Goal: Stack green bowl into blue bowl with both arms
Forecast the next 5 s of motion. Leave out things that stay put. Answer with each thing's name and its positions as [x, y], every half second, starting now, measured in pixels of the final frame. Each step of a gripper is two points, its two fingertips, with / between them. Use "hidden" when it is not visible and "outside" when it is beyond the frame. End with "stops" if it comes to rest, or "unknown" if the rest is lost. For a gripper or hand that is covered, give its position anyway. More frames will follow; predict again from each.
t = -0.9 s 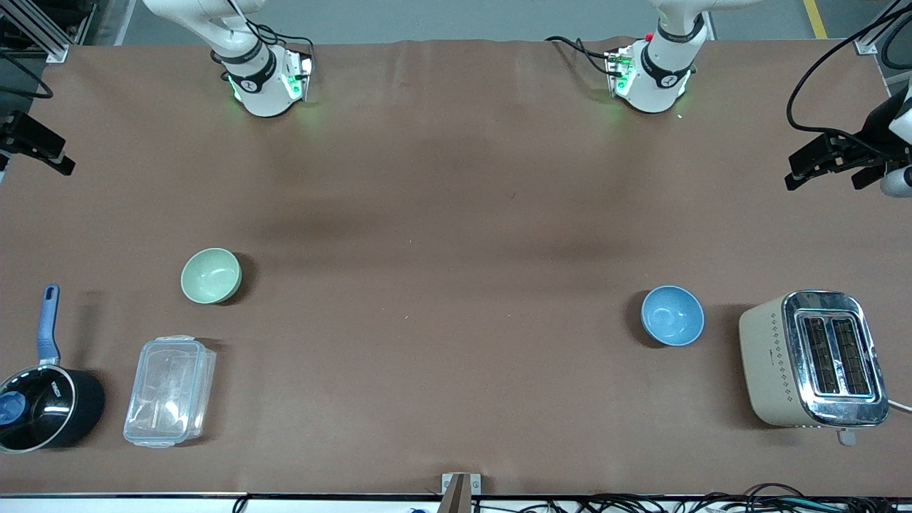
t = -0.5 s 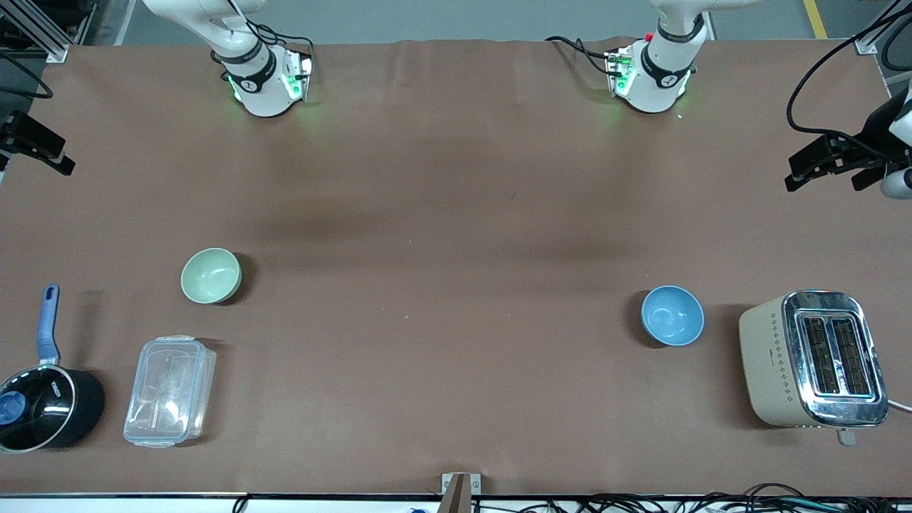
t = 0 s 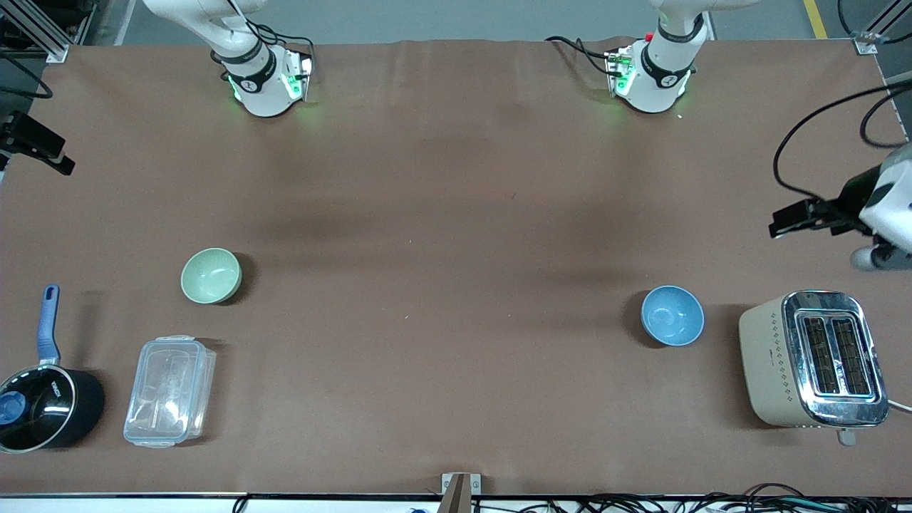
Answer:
green bowl: [211, 275] [211, 275] [211, 275] [211, 275] [211, 275] [211, 275] [225, 275] [283, 276] [341, 276] [390, 275] [414, 271]
blue bowl: [673, 315] [673, 315] [673, 315] [673, 315] [615, 303] [522, 285] [450, 271] stops
robot's left gripper: [776, 229]/[831, 226] [735, 281]/[784, 278] [694, 314]/[735, 312] [686, 317]/[709, 315] [670, 319]/[672, 319] [536, 289]/[538, 289] [472, 269]/[474, 269] [473, 291]/[498, 287] [615, 309]/[662, 295] [738, 259]/[796, 248] [785, 187]/[846, 182]
robot's right gripper: [8, 166]/[70, 170] [56, 204]/[111, 207] [128, 258]/[172, 259] [161, 270]/[200, 271] [172, 272]/[202, 273] [177, 276]/[198, 276] [185, 277]/[189, 277] [177, 267]/[179, 267] [270, 262]/[273, 263] [382, 264]/[384, 265] [411, 260]/[413, 261]

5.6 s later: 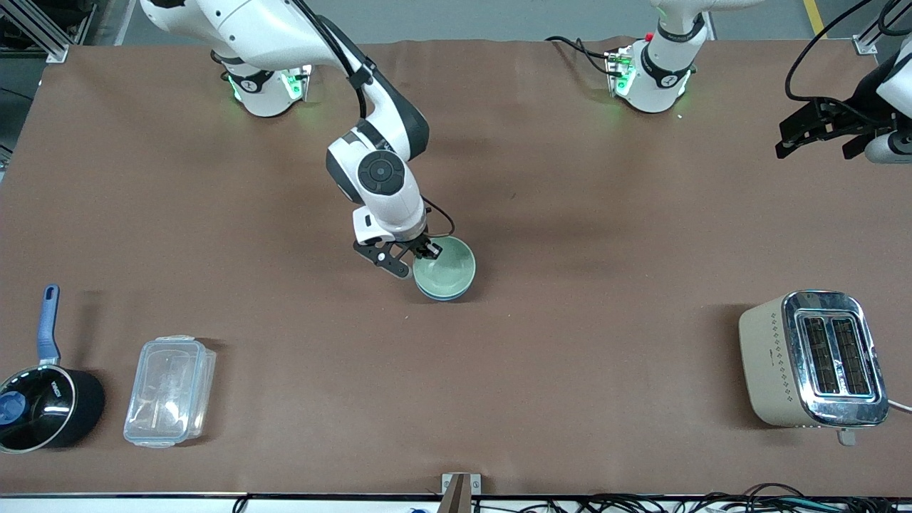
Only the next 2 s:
robot's right gripper: [419, 253]/[421, 254] [417, 255]/[418, 256] [381, 254]/[406, 269] [183, 240]/[233, 260] [26, 187]/[86, 198]

